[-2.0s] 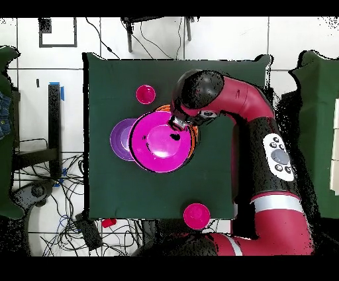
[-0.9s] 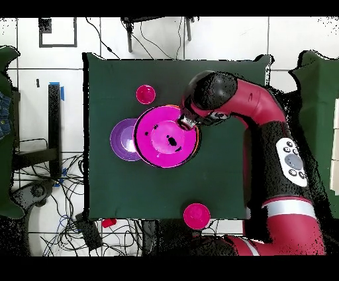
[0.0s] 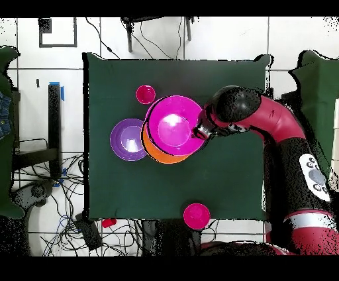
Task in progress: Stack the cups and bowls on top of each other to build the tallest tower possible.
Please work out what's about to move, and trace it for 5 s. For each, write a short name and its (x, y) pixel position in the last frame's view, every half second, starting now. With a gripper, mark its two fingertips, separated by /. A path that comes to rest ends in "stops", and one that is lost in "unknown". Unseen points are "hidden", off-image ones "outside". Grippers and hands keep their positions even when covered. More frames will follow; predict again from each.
large magenta bowl: (177, 126) (176, 126) (174, 126) (169, 126) stops
gripper: (194, 135)/(200, 127) (194, 137)/(200, 129) (192, 136)/(198, 128) (187, 135)/(193, 127) (188, 132)/(194, 123) (191, 124)/(198, 116) (194, 121)/(200, 112) (195, 124)/(201, 115) (193, 130)/(199, 121) (185, 124)/(191, 115) (176, 103)/(182, 93)

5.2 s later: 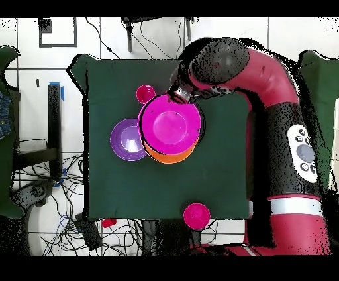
gripper: (173, 99)/(179, 89) (153, 95)/(159, 84) (136, 93)/(142, 81) (135, 83)/(141, 71) (138, 88)/(143, 76) (139, 99)/(144, 88) (138, 101)/(142, 90) (135, 104)/(139, 93) (137, 109)/(140, 98) (137, 115)/(139, 104) (131, 118)/(133, 108)

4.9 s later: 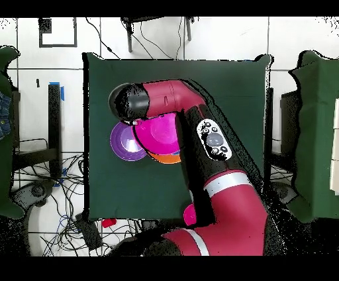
large magenta bowl: (165, 124) (162, 124) (162, 124) (167, 123) (174, 123) stops
gripper: (132, 118)/(134, 107) (126, 124)/(127, 114) (124, 127)/(125, 116) (128, 129)/(130, 119) (136, 134)/(138, 123) (139, 134)/(141, 123) (139, 134)/(140, 123) (134, 133)/(135, 122) (128, 133)/(130, 121) (126, 132)/(127, 120) (116, 127)/(116, 115)

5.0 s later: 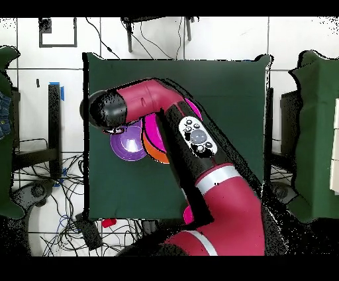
gripper: (114, 126)/(114, 115) (112, 124)/(111, 113) (120, 127)/(118, 117) (125, 134)/(123, 124) (126, 137)/(123, 127) (123, 139)/(120, 130) (127, 137)/(124, 128) (131, 140)/(128, 131) (131, 140)/(127, 131) (131, 140)/(127, 131) (127, 135)/(124, 126)

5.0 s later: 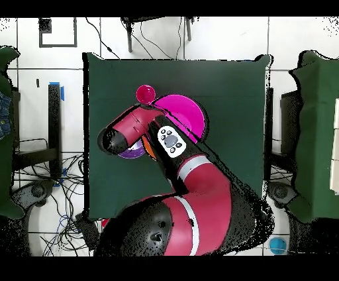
gripper: (128, 137)/(125, 128) (124, 129)/(121, 119) (122, 122)/(118, 112) (120, 121)/(117, 111) (117, 121)/(114, 112) (117, 125)/(115, 115) (121, 128)/(119, 118) (128, 127)/(127, 118) (130, 125)/(129, 116) (132, 126)/(131, 116) (133, 126)/(133, 117)

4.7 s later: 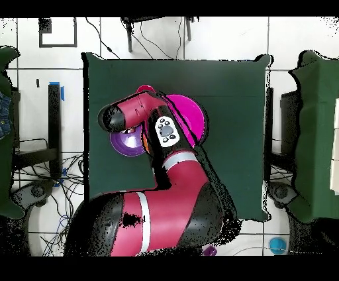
purple bowl: (130, 135) (130, 137) (131, 139) (131, 141) (130, 142) (130, 142) (125, 145) (117, 150) (104, 153) (88, 144) (78, 131)
gripper: (133, 126)/(132, 117) (133, 123)/(133, 121) (134, 125)/(134, 123) (134, 126)/(134, 126) (131, 128)/(131, 127) (131, 128)/(131, 127) (128, 129)/(128, 129) (120, 137)/(120, 137) (108, 139)/(108, 139) (90, 129)/(90, 129) (79, 115)/(79, 115)

